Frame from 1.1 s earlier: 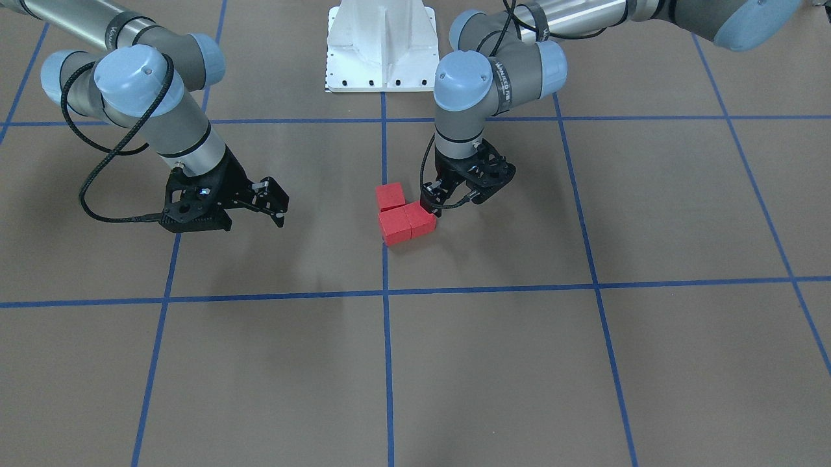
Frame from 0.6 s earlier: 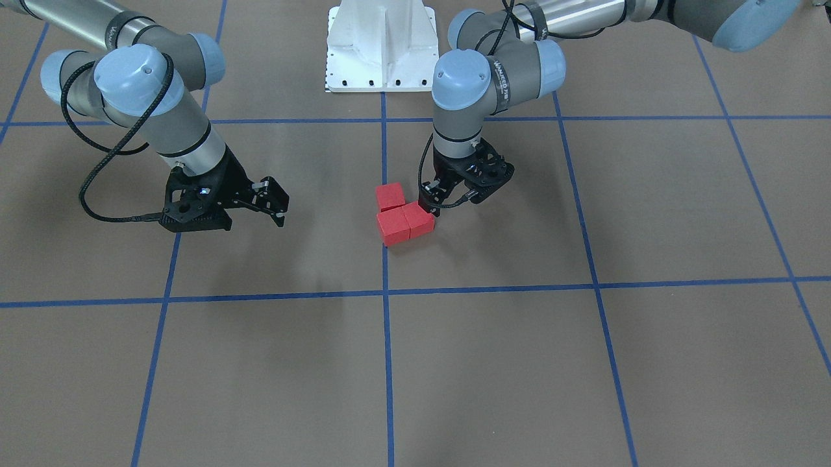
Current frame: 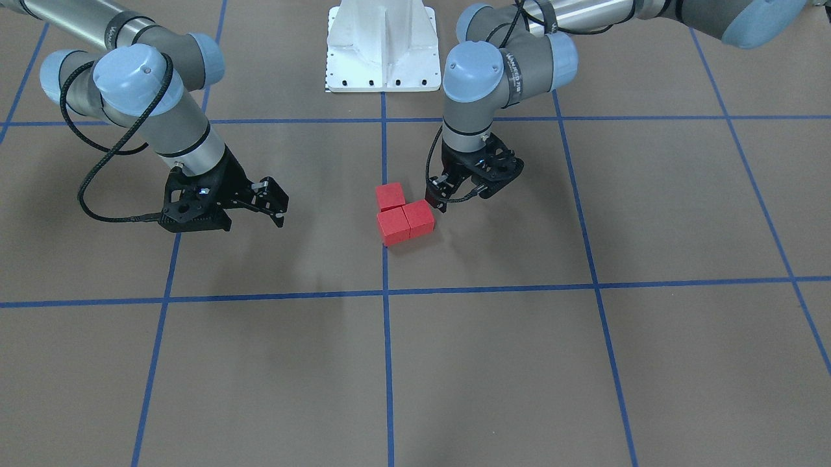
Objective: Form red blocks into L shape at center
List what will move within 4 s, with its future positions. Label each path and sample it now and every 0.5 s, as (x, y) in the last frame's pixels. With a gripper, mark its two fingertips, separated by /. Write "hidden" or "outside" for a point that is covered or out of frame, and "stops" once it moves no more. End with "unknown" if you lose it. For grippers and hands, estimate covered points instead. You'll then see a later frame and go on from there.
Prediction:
robot's left gripper: (475, 186)/(443, 209) (522, 166)/(486, 185) (628, 165)/(582, 170) (783, 170)/(729, 164) outside/(814, 166) outside outside stops
robot's right gripper: (280, 225)/(232, 229) (259, 233)/(210, 235) (168, 251)/(114, 255) (22, 262)/outside outside outside outside stops

